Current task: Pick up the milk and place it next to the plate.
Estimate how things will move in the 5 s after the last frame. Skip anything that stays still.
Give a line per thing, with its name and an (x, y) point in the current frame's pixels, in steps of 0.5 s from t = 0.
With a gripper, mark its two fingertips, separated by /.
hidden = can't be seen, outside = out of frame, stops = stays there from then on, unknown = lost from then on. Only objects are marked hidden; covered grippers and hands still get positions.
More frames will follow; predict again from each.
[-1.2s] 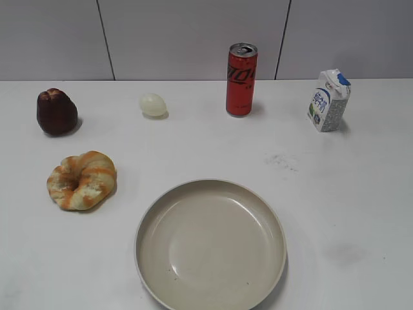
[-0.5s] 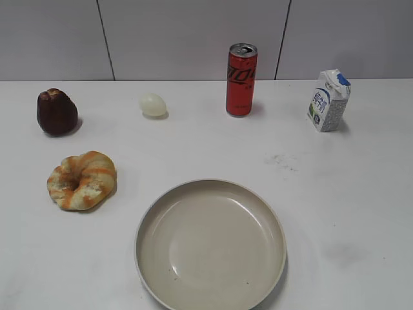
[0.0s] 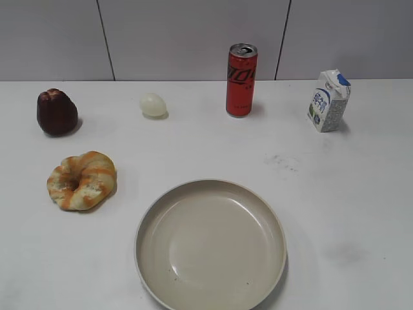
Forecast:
white and blue milk carton: (329, 101) (329, 101) (329, 101) (329, 101) (329, 101) (340, 80) (370, 36) (370, 98) (341, 164) (313, 212) (310, 215)
robot's right gripper: outside (394, 86)/outside (340, 62)/(372, 57) (324, 97)/(353, 91) (316, 105)/(343, 100) (325, 105)/(339, 102) (364, 25)/(381, 22) (378, 97)/(398, 90) (329, 177)/(350, 173) (307, 212)/(327, 206) (284, 195)/(321, 186)

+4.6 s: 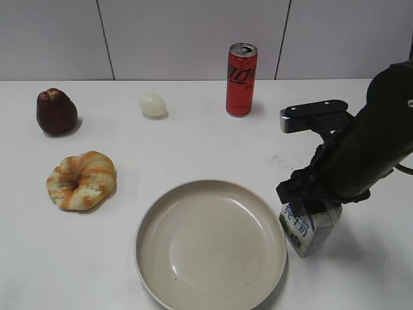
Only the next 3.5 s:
robot's right gripper: (300, 210)/(323, 205) (283, 183)/(321, 173) (346, 90)/(383, 85) (396, 90)/outside outside outside outside outside

